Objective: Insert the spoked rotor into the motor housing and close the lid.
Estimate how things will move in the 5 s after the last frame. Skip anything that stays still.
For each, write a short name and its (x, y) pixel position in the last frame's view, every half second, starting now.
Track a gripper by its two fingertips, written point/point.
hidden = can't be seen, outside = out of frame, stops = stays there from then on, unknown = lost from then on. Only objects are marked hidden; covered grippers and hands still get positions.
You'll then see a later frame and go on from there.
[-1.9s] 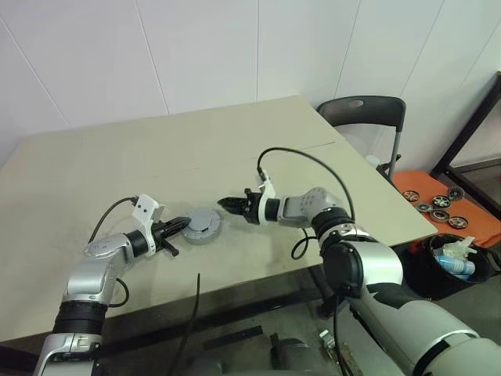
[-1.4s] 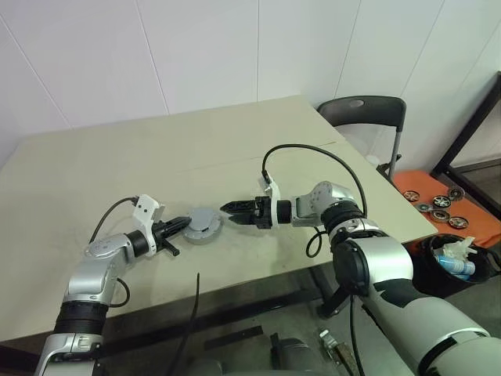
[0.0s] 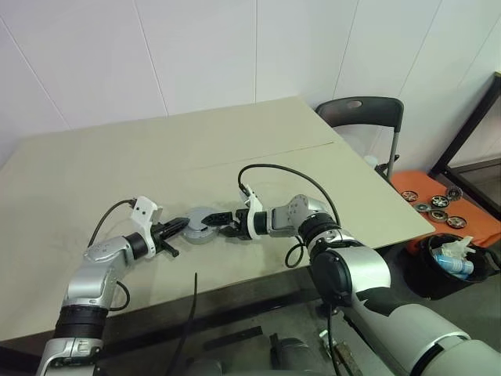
gray round motor housing: (200, 225) (200, 225) (200, 224) (200, 224) (199, 223) (198, 222) (200, 220) (202, 219) (201, 207) (200, 197) (192, 178)
left gripper: (190, 220)/(189, 219) (189, 223)/(187, 221) (187, 226)/(185, 224) (186, 228)/(184, 226) (185, 228)/(183, 226) (184, 227)/(183, 226) (174, 222)/(173, 221) (157, 214)/(155, 213) (148, 211)/(146, 210) stops
right gripper: (201, 222)/(215, 230) (199, 220)/(213, 230) (196, 218)/(211, 229) (194, 217)/(209, 229) (196, 216)/(209, 226) (199, 215)/(210, 224) (204, 211)/(213, 223) (208, 210)/(214, 224) (208, 200)/(212, 214) (207, 191)/(211, 206) (203, 174)/(205, 190)

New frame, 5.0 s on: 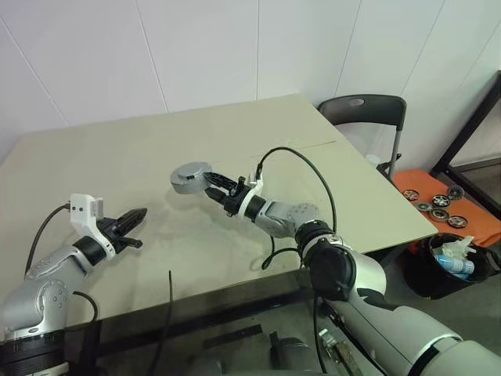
gray round motor housing: (192, 178) (188, 172) (185, 166) (184, 165) (186, 166) (188, 167) (190, 166) (191, 166) (191, 168) (192, 172) (192, 173)
left gripper: (147, 209)/(146, 209) (152, 194)/(152, 195) (157, 179)/(158, 181) (162, 164)/(163, 168) (167, 156)/(169, 161) (181, 151)/(182, 159) (189, 148)/(189, 159) (187, 144)/(189, 164) (186, 148)/(189, 169) (192, 154)/(194, 172) (196, 155)/(196, 171)
right gripper: (203, 174)/(205, 190) (201, 167)/(203, 185) (198, 161)/(201, 180) (198, 161)/(200, 180) (199, 162)/(201, 180) (200, 163)/(203, 180) (201, 162)/(204, 180) (202, 162)/(205, 179) (202, 163)/(206, 180) (204, 166)/(207, 183) (203, 168)/(207, 184)

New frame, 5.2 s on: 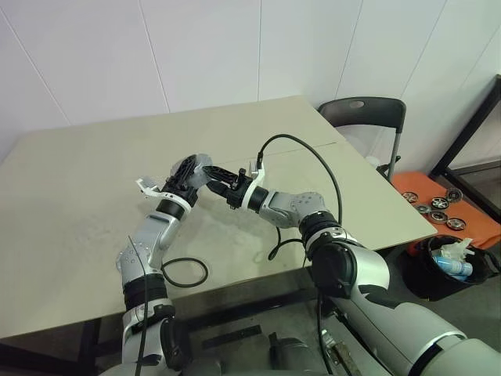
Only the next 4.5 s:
gray round motor housing: (192, 172) (192, 163) (184, 159) (161, 158) (91, 186) (79, 203) (75, 219) (59, 233) (71, 224) (74, 223)
left gripper: (195, 154)/(195, 171) (196, 144)/(196, 161) (187, 141)/(188, 158) (164, 140)/(166, 158) (96, 169)/(97, 184) (88, 186)/(84, 200) (84, 202)/(78, 213) (52, 222)/(44, 226) (56, 185)/(31, 186) (103, 167)/(74, 155)
right gripper: (202, 168)/(206, 184) (203, 159)/(207, 176) (203, 159)/(207, 175) (203, 163)/(207, 179) (198, 169)/(203, 185) (205, 172)/(210, 186) (207, 175)/(212, 190) (207, 179)/(213, 193) (202, 176)/(207, 183) (200, 178)/(201, 179)

